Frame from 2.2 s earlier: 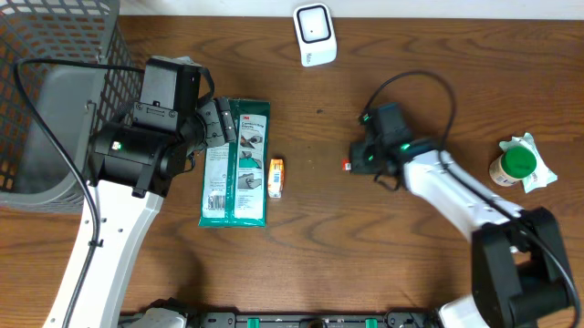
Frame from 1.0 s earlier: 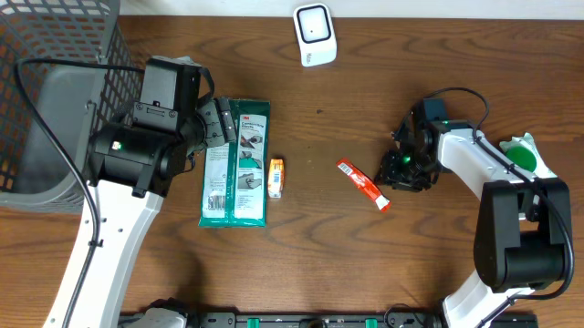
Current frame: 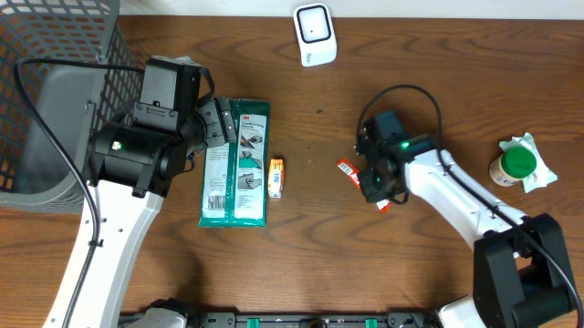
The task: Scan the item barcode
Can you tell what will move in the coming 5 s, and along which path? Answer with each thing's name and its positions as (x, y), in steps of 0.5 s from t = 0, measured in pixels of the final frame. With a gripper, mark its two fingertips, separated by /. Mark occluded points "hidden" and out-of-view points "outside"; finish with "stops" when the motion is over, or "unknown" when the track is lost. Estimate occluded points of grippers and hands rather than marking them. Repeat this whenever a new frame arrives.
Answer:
robot's right gripper: (370, 190)/(378, 187) (371, 200)/(380, 196) (369, 200)/(387, 190) (368, 194)/(380, 188) (370, 202)/(381, 196) (367, 195)/(378, 189) (369, 195)/(375, 192) (370, 201)/(377, 197) stops

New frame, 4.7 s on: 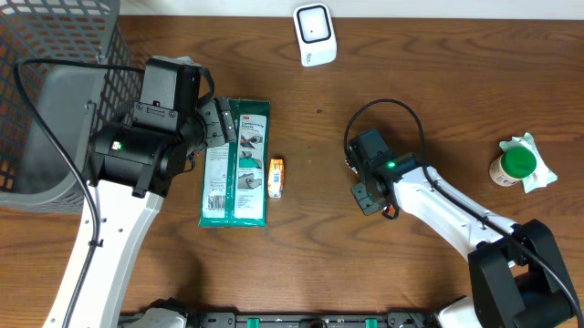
red coffee stick sachet: (369, 189) (367, 189) (368, 189) hidden (367, 194) (348, 184) (348, 188) (349, 189) (344, 186) stops
robot's right gripper: (368, 198)/(380, 191) (369, 201)/(382, 194) (372, 200)/(382, 195) (372, 200)/(382, 195) (374, 200)/(374, 200) (347, 186)/(347, 186) (343, 189)/(359, 186) (341, 205)/(353, 201) (343, 200)/(343, 200) (341, 182)/(358, 184) (333, 193)/(346, 195)

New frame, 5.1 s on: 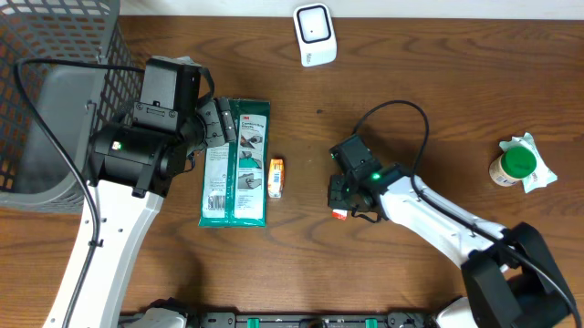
red coffee stick sachet: (343, 187) (343, 184) (345, 169) (356, 156) (354, 160) (355, 173) (349, 171) (342, 153) (338, 141) (333, 139) (330, 141)
robot's left gripper: (179, 123)/(225, 114) (179, 123)/(225, 114) (179, 123)/(225, 114) (179, 123)/(225, 114) (179, 123)/(225, 114) (179, 123)/(225, 114) (181, 122)/(226, 114) (260, 120)/(299, 120) (324, 118)/(356, 126) (331, 119)/(357, 127) (343, 121)/(345, 121)
robot's right gripper: (334, 196)/(346, 197) (339, 196)/(339, 196) (341, 181)/(341, 181) (354, 169)/(354, 169) (352, 174)/(352, 174) (354, 191)/(354, 191) (346, 186)/(346, 186) (344, 163)/(344, 163) (339, 158)/(339, 158) (335, 158)/(335, 158) (337, 164)/(333, 156)

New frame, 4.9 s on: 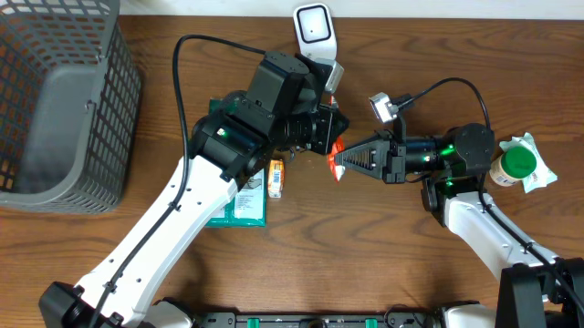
red coffee stick sachet: (334, 138) (316, 149) (303, 160) (313, 175) (319, 184) (319, 184) (319, 184) (327, 153) (341, 102) (339, 69) (328, 47)
robot's left gripper: (344, 121)/(346, 121) (325, 124)/(327, 124) (299, 129)/(300, 128) (320, 162)/(321, 162) (307, 158)/(344, 161) (219, 118)/(260, 108) (172, 128)/(212, 110) stops
robot's right gripper: (336, 160)/(335, 159) (337, 160)/(334, 153) (338, 153)/(349, 157) (363, 191)/(388, 197) (379, 197)/(409, 202) (337, 179)/(377, 175) (319, 195)/(341, 191) (327, 200)/(327, 200) (346, 136)/(346, 136) (322, 49)/(322, 49) (325, 39)/(325, 39)

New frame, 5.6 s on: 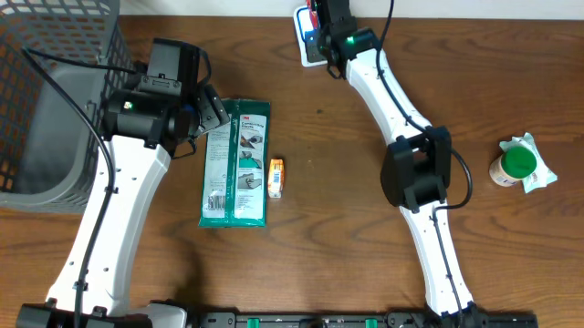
red coffee stick sachet: (315, 20) (314, 22) (327, 28) (398, 49) (445, 73) (455, 103) (464, 127) (468, 132) (461, 144) (461, 144) (466, 146)
robot's right gripper: (321, 41)/(321, 41) (321, 47)/(321, 47) (322, 52)/(322, 52) (389, 45)/(389, 45) (456, 106)/(456, 106) (460, 143)/(461, 143) (451, 148)/(476, 152) (455, 151)/(474, 154) (446, 141)/(465, 145) (440, 140)/(441, 141) (467, 157)/(472, 157)

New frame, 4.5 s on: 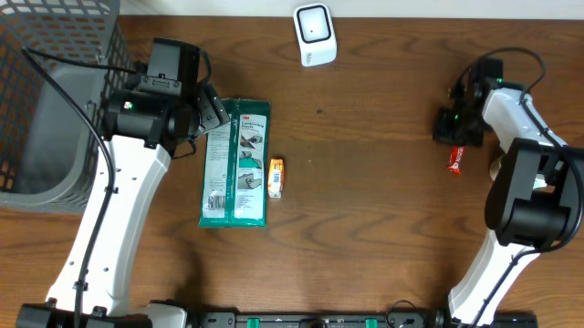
red coffee stick sachet: (461, 144) (466, 146) hidden (483, 148) stops
small orange box: (276, 178) (276, 178) (276, 178) (276, 178) (276, 178) (276, 178) (276, 178) (307, 165) (373, 161) (388, 168) (389, 177)
robot's right gripper: (440, 140)/(441, 141) (467, 157)/(472, 157) (408, 123)/(425, 129) (300, 140)/(335, 147) (263, 160)/(296, 161) (270, 165)/(292, 167) (267, 172)/(284, 173) (291, 166)/(294, 166) (383, 148)/(387, 148) (371, 172)/(396, 171) (347, 162)/(373, 161)

